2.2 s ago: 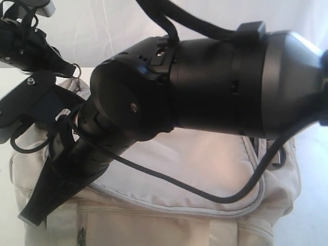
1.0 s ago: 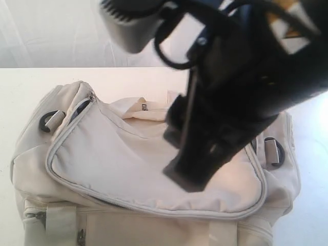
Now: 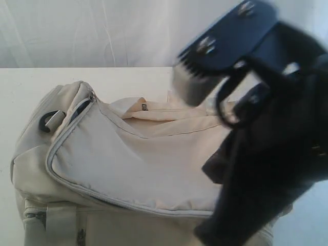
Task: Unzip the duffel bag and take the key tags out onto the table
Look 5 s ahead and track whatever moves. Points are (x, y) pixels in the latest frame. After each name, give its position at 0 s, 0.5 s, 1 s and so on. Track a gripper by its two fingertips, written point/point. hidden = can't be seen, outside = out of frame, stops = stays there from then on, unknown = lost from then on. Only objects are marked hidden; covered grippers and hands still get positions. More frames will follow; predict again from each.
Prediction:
beige duffel bag: (155, 169) (155, 169) (155, 167) (155, 164) (155, 163) (155, 163) (155, 163) (155, 163) (155, 163) (154, 163) (145, 162)
robot's left gripper: outside (13, 182)/(15, 184) (14, 182)/(16, 184) (15, 183)/(16, 185) (15, 184)/(16, 186) (14, 185)/(16, 187) (16, 186)/(18, 188) (3, 154)/(5, 155) (24, 104)/(31, 106) (34, 128)/(53, 131) outside/(3, 134)
robot's right gripper: (209, 172)/(210, 172) (147, 205)/(156, 183) (154, 137)/(155, 135) (171, 53)/(172, 51) (176, 63)/(182, 58) (178, 33)/(200, 17) (251, 48)/(252, 47) (295, 107)/(295, 107) (275, 108)/(275, 108) (269, 109)/(269, 109) (268, 109)/(268, 109)

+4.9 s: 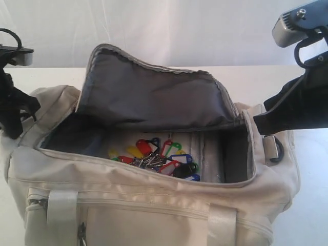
beige duffel bag: (150, 161) (127, 164) (127, 163) stops
ring of colourful key tags: (151, 166) (131, 166) (129, 166) (128, 167) (128, 167) (128, 167) (128, 167) (128, 167) (128, 168) (129, 168) (133, 168)
robot's left gripper: (5, 132)/(14, 133) outside (9, 118)/(26, 117) outside (48, 100)/(62, 104) (71, 219)/(72, 220) (79, 213)/(79, 215) (48, 160)/(49, 162) (49, 166)/(50, 168) (52, 166)/(53, 167) (52, 166)/(53, 167)
robot's right gripper: (268, 109)/(268, 109) (266, 109)/(266, 109) (266, 109)/(266, 109) (266, 109)/(266, 109) (266, 109)/(266, 109) (266, 109)/(266, 109) (191, 130)/(191, 129) (137, 148)/(139, 146) (135, 181)/(162, 158) (134, 192)/(161, 170) (145, 189)/(169, 171)

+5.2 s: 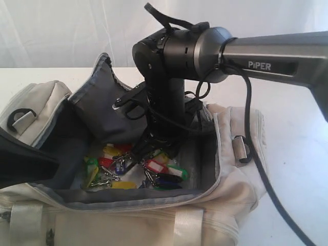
ring of colourful key tags: (135, 168) (135, 169) (134, 169) (130, 169) (132, 163) (136, 143) (163, 118) (240, 106) (311, 125) (301, 188) (279, 209)
robot's right gripper: (169, 157)/(170, 156) (141, 165)/(161, 150) (128, 174)/(146, 155) (136, 185)/(146, 172) (137, 153)/(148, 141) (140, 126)/(152, 114) (163, 81)/(177, 68) (253, 17)/(273, 1) outside (314, 176)/outside (267, 188)/(284, 184)

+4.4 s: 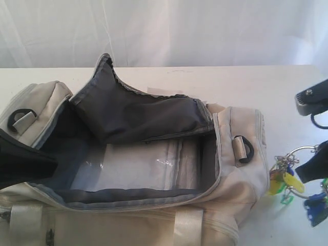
ring of colourful key tags: (304, 186) (282, 206) (280, 215) (282, 211) stops
robot's left gripper: (51, 165)/(52, 167) (51, 165)/(52, 167) (51, 165)/(52, 167) (51, 165)/(52, 167) (51, 165)/(52, 167) (46, 168)/(47, 169) (46, 168)/(47, 169) outside outside outside outside
robot's right gripper: (320, 171)/outside (270, 183)/(286, 180) (260, 199)/(276, 196) (266, 180)/(293, 176) (310, 179)/(326, 175) outside outside outside stops

